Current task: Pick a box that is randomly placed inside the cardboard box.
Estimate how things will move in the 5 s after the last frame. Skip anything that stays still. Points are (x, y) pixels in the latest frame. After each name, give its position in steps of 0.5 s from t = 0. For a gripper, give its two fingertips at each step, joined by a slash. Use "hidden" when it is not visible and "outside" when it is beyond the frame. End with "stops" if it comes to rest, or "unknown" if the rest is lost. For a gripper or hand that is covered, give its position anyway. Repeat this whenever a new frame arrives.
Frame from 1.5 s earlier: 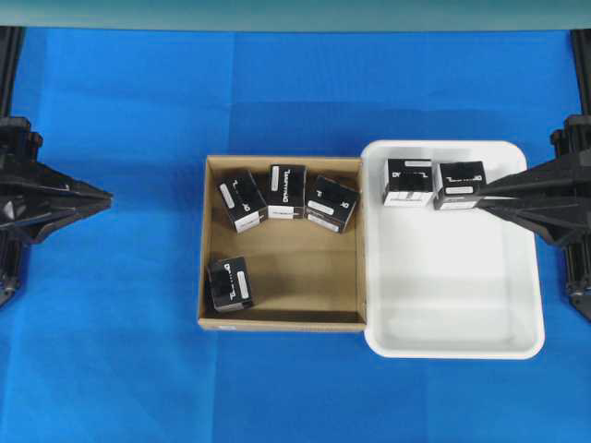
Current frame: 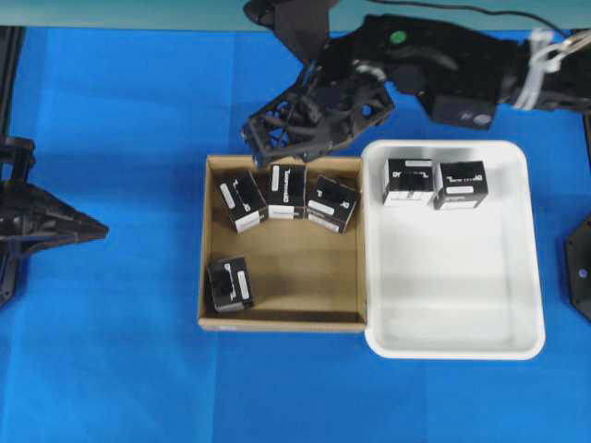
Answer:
black box with white label: (287, 192) (287, 192) (287, 192) (287, 192) (287, 192) (287, 192) (286, 193) (285, 194) (279, 196) (275, 185) (276, 162)
black box with white label: (242, 200) (242, 200) (242, 200) (242, 200) (242, 200) (242, 200) (242, 201) (242, 202) (233, 203) stops
robot's left gripper: (116, 233)/(116, 233) (112, 236)/(111, 236) (110, 244)/(110, 244) (107, 247)/(107, 247) (97, 244)/(97, 244) (94, 243)/(94, 243) (89, 243)/(89, 243) (86, 243)/(86, 243) (62, 237)/(62, 237) (51, 234)/(51, 234) (47, 231)/(47, 231)
robot's right gripper: (290, 152)/(291, 152) (290, 168)/(297, 167) (249, 174)/(312, 172) (251, 169)/(313, 174) (251, 168)/(310, 172) (254, 165)/(313, 169) (254, 174)/(312, 178) (255, 177)/(310, 183) (247, 182)/(283, 187) (255, 171)/(294, 171) (235, 137)/(281, 127)

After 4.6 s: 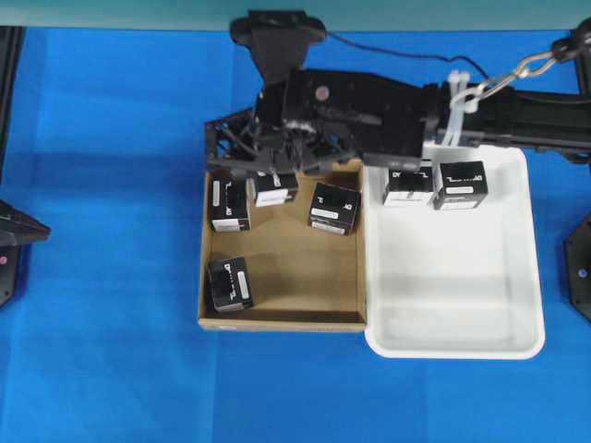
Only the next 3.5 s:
black box with white label: (274, 180) (292, 164) (328, 169) hidden (481, 226) (434, 235) (426, 238) (419, 240)
robot's left gripper: (51, 233)/(51, 233) (40, 228)/(40, 228) (43, 228)/(43, 228) (57, 224)/(57, 224) (69, 216)/(69, 216) (76, 214)/(76, 214) (83, 214)/(83, 214) (86, 214)/(86, 214)
robot's right gripper: (245, 163)/(286, 160) (243, 142)/(289, 124) (307, 181)/(343, 142) (396, 175)/(432, 139) (471, 233)/(493, 200) (428, 259)/(437, 221) (406, 258)/(409, 221) (407, 258)/(408, 222)

